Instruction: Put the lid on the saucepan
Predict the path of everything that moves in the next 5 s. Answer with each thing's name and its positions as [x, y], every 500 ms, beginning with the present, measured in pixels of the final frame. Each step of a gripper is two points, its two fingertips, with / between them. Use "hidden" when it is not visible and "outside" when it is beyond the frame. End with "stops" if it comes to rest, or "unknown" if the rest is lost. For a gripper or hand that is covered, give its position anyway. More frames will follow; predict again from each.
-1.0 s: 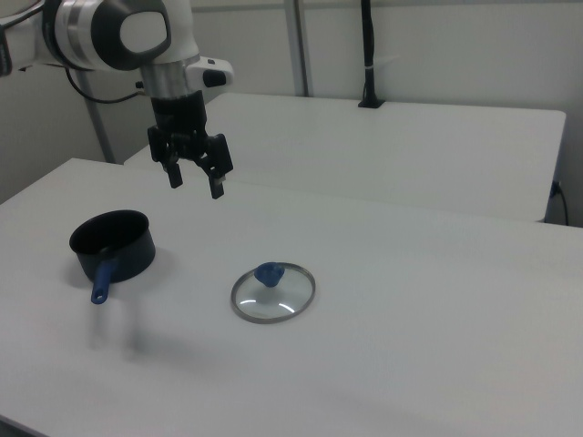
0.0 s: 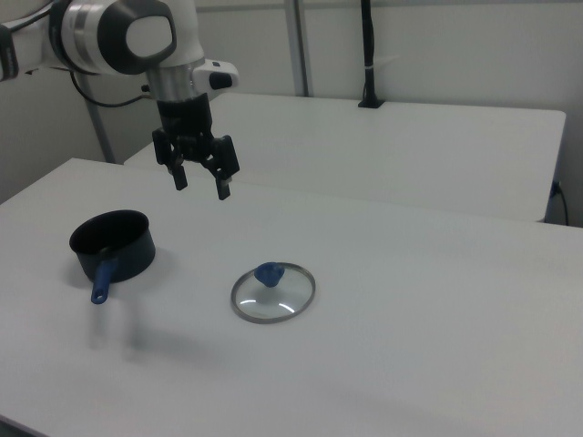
glass lid with blue knob: [273, 291] [273, 291] [273, 291] [273, 291] [273, 292] [273, 292] [268, 280] [260, 255] [234, 232] [161, 218] [139, 221]
gripper: [225, 198]/[185, 190] [269, 228]/[232, 219] [291, 264]/[254, 255] [294, 275]/[260, 266] [290, 275]/[258, 266] [286, 278]/[263, 272] [284, 279]/[260, 272] [286, 238]/[261, 232] [248, 217]/[225, 212] [169, 205]/[148, 201] [126, 205]/[107, 201]

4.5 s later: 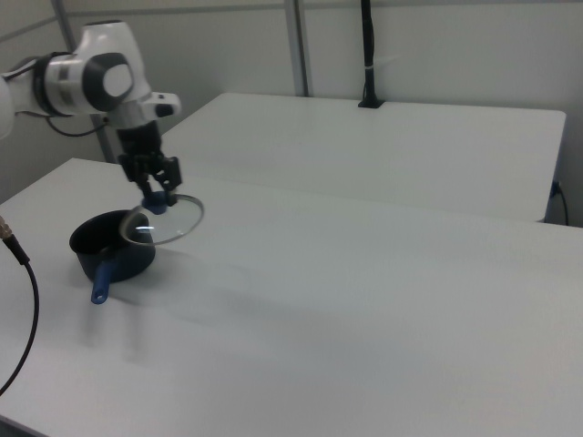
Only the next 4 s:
glass lid with blue knob: [162, 218] [140, 221] [118, 224] [105, 228] stops
gripper: [172, 205]/[151, 201] [127, 205]/[107, 201] [121, 209]/[102, 205] [112, 215]/[93, 211] [115, 217]/[96, 213] [117, 216]/[98, 212] [120, 209]/[92, 203] [113, 178]/[82, 171] [188, 176]/[152, 168]

